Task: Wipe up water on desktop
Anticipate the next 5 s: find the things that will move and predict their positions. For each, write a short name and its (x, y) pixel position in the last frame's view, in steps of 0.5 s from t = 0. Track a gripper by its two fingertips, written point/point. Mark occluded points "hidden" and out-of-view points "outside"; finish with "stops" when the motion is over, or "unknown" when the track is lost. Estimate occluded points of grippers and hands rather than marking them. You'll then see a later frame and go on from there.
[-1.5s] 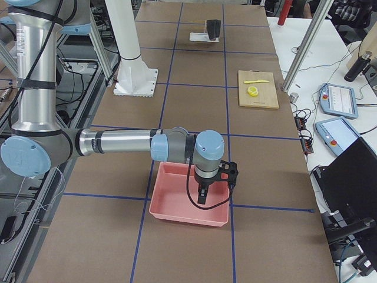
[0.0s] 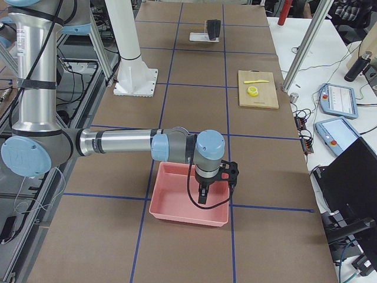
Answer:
robot's left gripper: outside outside outside outside outside outside outside (218, 9)/(221, 12) (217, 16)/(220, 18) (216, 19)/(218, 21) (217, 21)/(217, 22)
robot's right gripper: (205, 178)/(203, 199) (205, 178)/(203, 199) (205, 178)/(203, 199) (206, 178)/(203, 199) (206, 178)/(203, 199) (206, 177)/(205, 198) (210, 173)/(209, 194) stops

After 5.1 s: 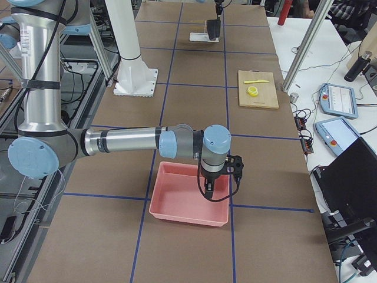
dark gray cloth: (213, 29) (213, 29) (213, 29) (213, 29) (213, 29) (213, 29) (213, 29) (213, 28) (215, 23) (218, 21) (222, 26)
robot's left gripper: (217, 21)/(217, 22) (216, 21)/(216, 22) (215, 20)/(216, 22) (215, 20)/(216, 22) (215, 21)/(216, 22) (214, 21)/(216, 23) (215, 23)/(215, 23) (214, 22)/(214, 22) (217, 16)/(217, 16) (219, 9)/(220, 9) (227, 7)/(227, 7)
robot's right gripper: (209, 174)/(208, 194) (209, 173)/(208, 194) (209, 173)/(208, 194) (209, 173)/(208, 194) (209, 174)/(208, 194) (209, 174)/(207, 195) (209, 174)/(207, 195) (209, 174)/(208, 195) (210, 173)/(209, 193) (213, 167)/(212, 187) (222, 149)/(224, 169)

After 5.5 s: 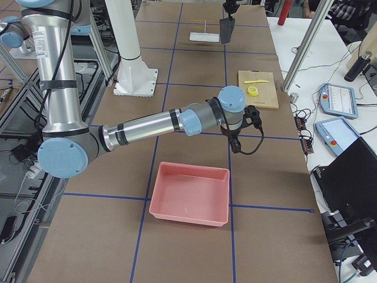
dark gray cloth: (227, 30) (224, 43) (220, 54) (215, 62) (211, 67) (210, 67) (210, 68) (209, 69) (210, 75) (211, 81) (214, 102)
robot's left gripper: (229, 22)/(229, 22) (226, 35)/(226, 35) (223, 45)/(223, 45) (217, 54)/(217, 54) (213, 57)/(214, 58) (212, 59)/(213, 59) (211, 60)/(212, 60) (212, 60)/(212, 60) (214, 59)/(221, 59) (217, 52)/(226, 53) (219, 39)/(227, 41)
robot's right gripper: (227, 131)/(234, 149) (226, 99)/(236, 113) (219, 79)/(230, 91) (210, 67)/(221, 77) (205, 66)/(216, 75) (202, 66)/(212, 74) (202, 67)/(211, 73) (206, 70)/(207, 71) (206, 70)/(207, 70) (209, 76)/(209, 76) (215, 96)/(215, 97)

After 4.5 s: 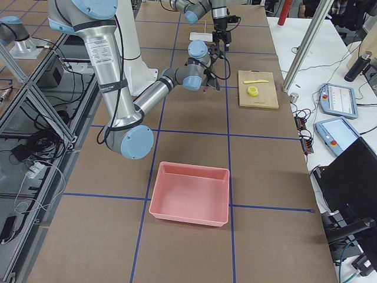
dark gray cloth: (211, 81) (214, 105) (217, 128) (218, 143) (210, 134) (202, 125) (193, 114) (186, 104) (191, 107) (199, 112) (207, 117)
robot's left gripper: (218, 51)/(226, 52) (220, 38)/(227, 40) (222, 25)/(229, 27) (221, 18)/(227, 21) stops
robot's right gripper: (209, 77)/(209, 77) (215, 99)/(216, 99) (219, 127)/(219, 127) (215, 138)/(215, 138) (206, 128)/(206, 128) (197, 118)/(197, 118) (188, 108)/(188, 108) (179, 96)/(179, 96) (185, 98)/(185, 98) (202, 108)/(202, 108) (215, 117)/(216, 117)

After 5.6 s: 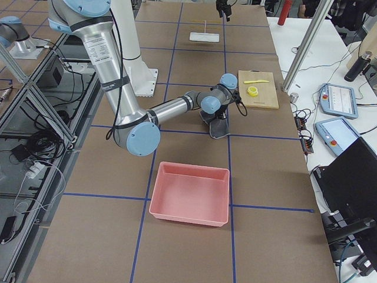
dark gray cloth: (217, 124) (204, 118) (192, 112) (179, 106) (187, 114) (203, 121) (217, 120) (225, 111) (211, 137) (195, 167) (189, 178)
robot's right gripper: (215, 118)/(216, 118) (200, 109)/(200, 110) (179, 101)/(179, 101) (174, 100)/(174, 100) (187, 114)/(187, 114) (205, 121)/(205, 121) (221, 106)/(221, 107) (225, 97)/(225, 97) (212, 122)/(212, 122) (191, 157)/(192, 158) (183, 174)/(183, 174)

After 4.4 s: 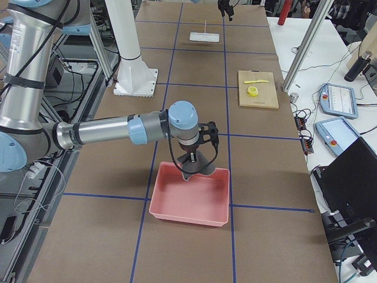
dark gray cloth: (196, 165) (190, 176) (186, 187) (186, 191) (186, 195) stops
robot's left gripper: (223, 18)/(230, 22) (222, 18)/(229, 23) (222, 19)/(229, 23) (222, 19)/(229, 23) (222, 14)/(228, 19) outside/(227, 4) outside outside outside stops
robot's right gripper: (194, 152)/(194, 153) (184, 173)/(184, 173) (181, 174)/(181, 175) (179, 172)/(183, 183) (199, 160)/(206, 179) (209, 153)/(215, 172) (206, 163)/(211, 183) (203, 173)/(205, 194) (201, 178)/(202, 200) (204, 180)/(205, 202) (205, 181)/(207, 203)

